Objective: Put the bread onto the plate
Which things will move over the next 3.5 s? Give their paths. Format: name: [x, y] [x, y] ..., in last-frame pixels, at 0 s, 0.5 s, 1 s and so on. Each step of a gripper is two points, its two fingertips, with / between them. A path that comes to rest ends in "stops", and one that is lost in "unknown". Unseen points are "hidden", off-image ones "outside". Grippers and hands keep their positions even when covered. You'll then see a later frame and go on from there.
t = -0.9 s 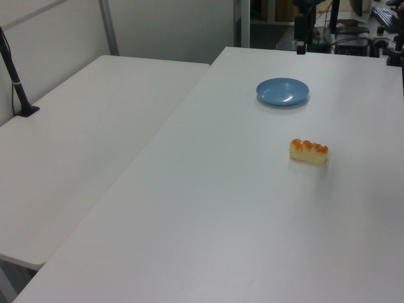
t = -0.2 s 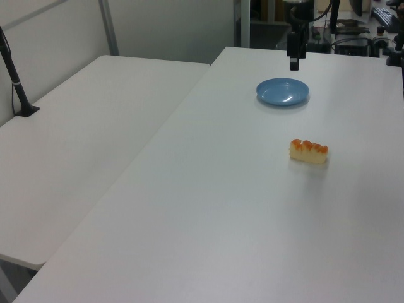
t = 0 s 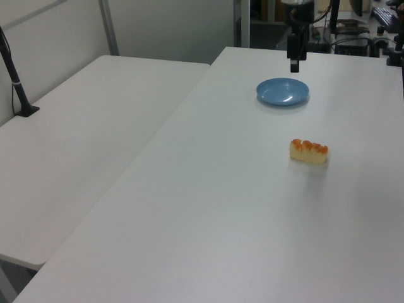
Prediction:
yellow bread with orange crust: [309, 151] [309, 151] [309, 151] [309, 152] [299, 121] [298, 78] [284, 89] [277, 92]
gripper: [302, 61]/[296, 72] [298, 103]/[290, 117] [306, 128]/[301, 147] [308, 144]/[304, 161] [296, 130]/[294, 135] [297, 77]/[295, 81] [282, 88]/[279, 92] [280, 86]/[271, 96]

